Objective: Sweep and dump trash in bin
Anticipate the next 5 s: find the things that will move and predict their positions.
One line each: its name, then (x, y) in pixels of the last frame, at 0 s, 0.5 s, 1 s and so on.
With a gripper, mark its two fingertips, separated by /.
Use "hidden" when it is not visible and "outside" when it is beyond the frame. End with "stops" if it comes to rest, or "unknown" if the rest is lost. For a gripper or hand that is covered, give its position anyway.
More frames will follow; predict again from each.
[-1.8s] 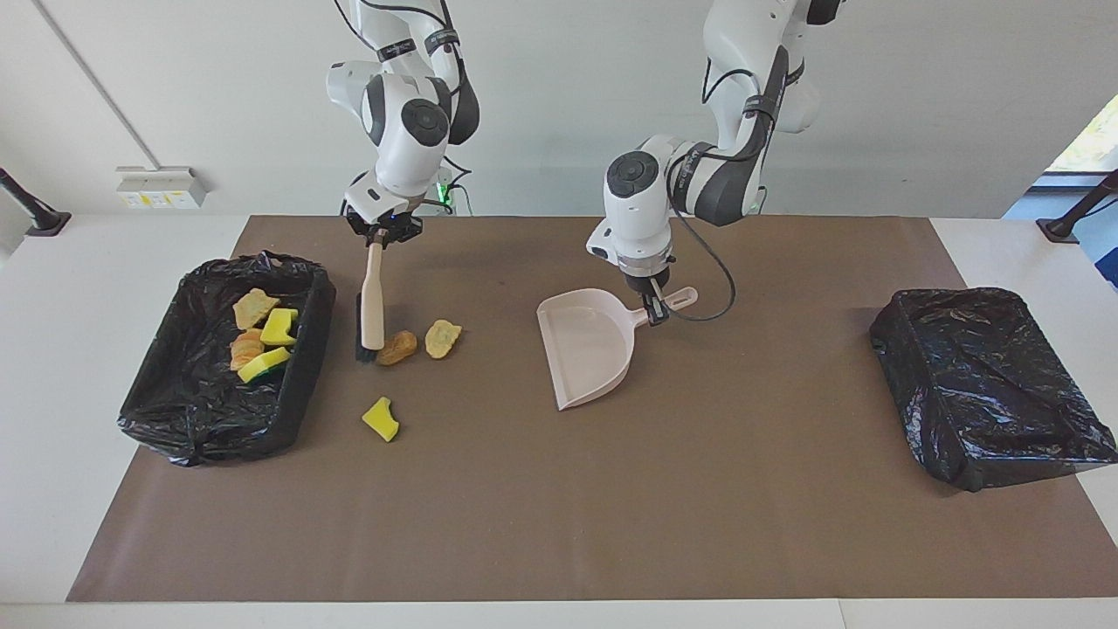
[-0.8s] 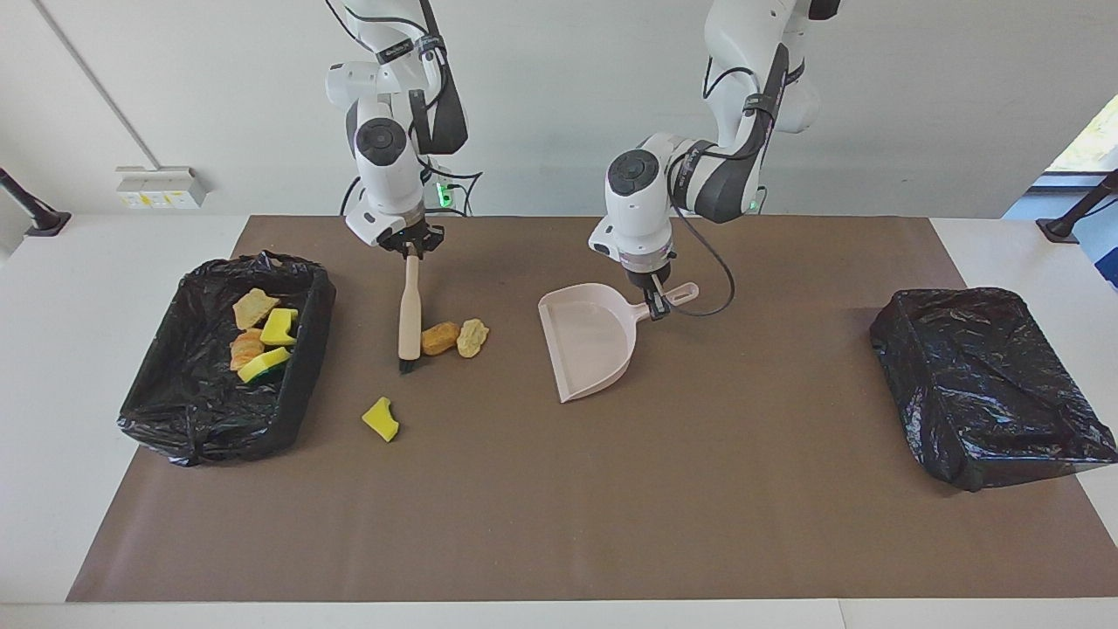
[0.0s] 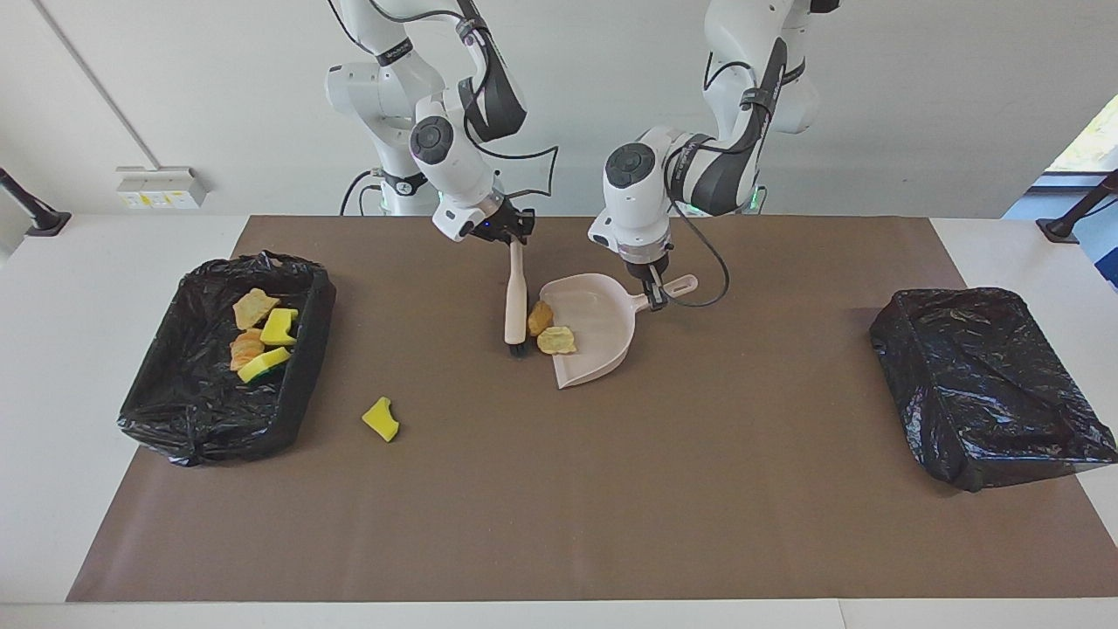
beige hand brush: (515, 295) (505, 291) (473, 299) (353, 367) (352, 389) (432, 376) (515, 347) (561, 324) (525, 334) (527, 307) (551, 281)
pink dustpan: (594, 325) (600, 332) (604, 341) (601, 364) (601, 372) (600, 364) (600, 357) (604, 350) (620, 351) (736, 339) (875, 326)
brown oval nugget: (540, 318) (563, 322) (581, 329) (578, 353) (577, 362) (575, 353) (587, 339) (602, 329) (615, 330) (727, 318) (860, 303)
pale yellow bread piece: (557, 341) (577, 351) (594, 364) (596, 390) (596, 399) (594, 390) (608, 380) (620, 374) (627, 376) (751, 366) (901, 352)
yellow sponge piece: (381, 418) (381, 418) (381, 418) (381, 418) (381, 418) (460, 406) (544, 379) (595, 363) (597, 370) (714, 358) (857, 343)
robot's left gripper: (651, 298)/(656, 310) (653, 300)/(657, 312) (664, 309)/(670, 321) (657, 325)/(665, 337) (655, 332)/(663, 344) (654, 327)/(662, 339) (655, 319)/(662, 331) (665, 322)/(670, 335) (682, 329)/(686, 342) (768, 322)/(773, 336) (944, 300)/(956, 313)
robot's right gripper: (514, 244)/(525, 242) (546, 238)/(557, 235) (461, 240)/(474, 239) (327, 309)/(342, 308) (332, 333)/(346, 332) (414, 321)/(427, 318) (508, 291)/(519, 286) (538, 272)/(549, 266) (489, 288)/(501, 283) (464, 265)/(477, 263) (555, 217)/(567, 216)

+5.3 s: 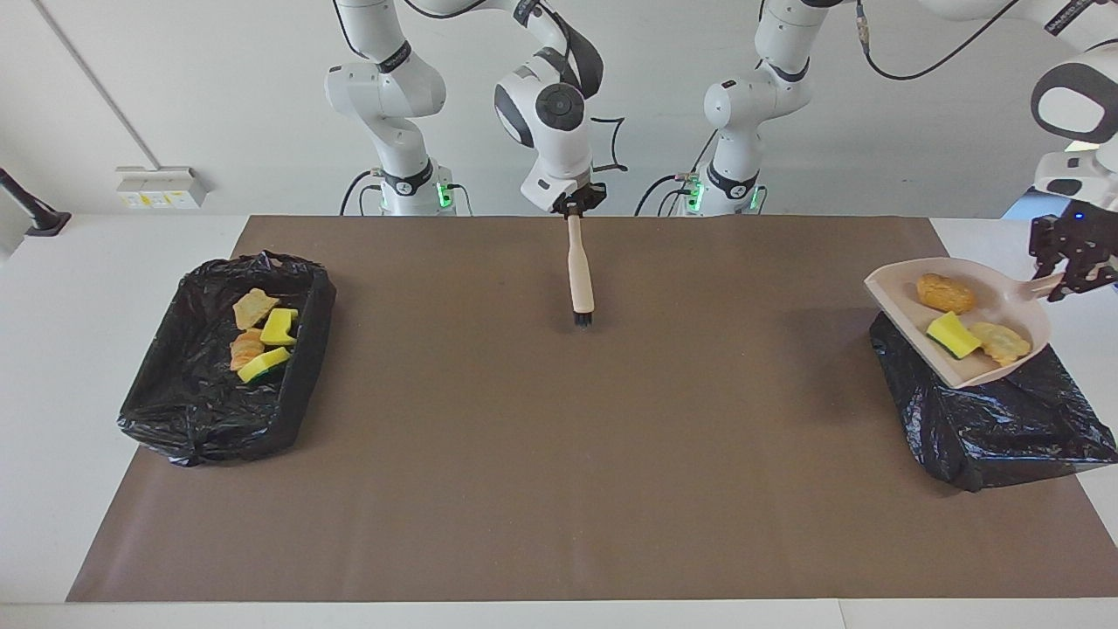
pink dustpan: (966, 318) (1052, 339) (1071, 335) (1076, 312) (970, 350) (811, 414) (698, 433) (612, 426) (606, 437) stops
brown oval nugget: (945, 294) (1032, 313) (982, 332) (964, 344) hidden (962, 346) stops
pale yellow bread piece: (999, 342) (1080, 365) (998, 383) (952, 384) hidden (943, 383) stops
yellow sponge piece: (952, 334) (1032, 357) (993, 363) (998, 381) hidden (1003, 386) stops
robot's left gripper: (1042, 285)/(1057, 298) outside outside outside (1063, 298)/(1078, 314) (861, 344)/(879, 355) (697, 357)/(714, 360) (601, 359)/(617, 360) (595, 371)/(613, 371) (624, 353)/(676, 350) (758, 284)/(814, 288)
robot's right gripper: (568, 217)/(579, 216) (570, 233)/(582, 232) (572, 236)/(583, 235) (567, 237)/(588, 234) (535, 260)/(578, 256) (429, 316)/(478, 315) (298, 319)/(352, 324) (226, 218)/(286, 222) (229, 202)/(291, 205) stops

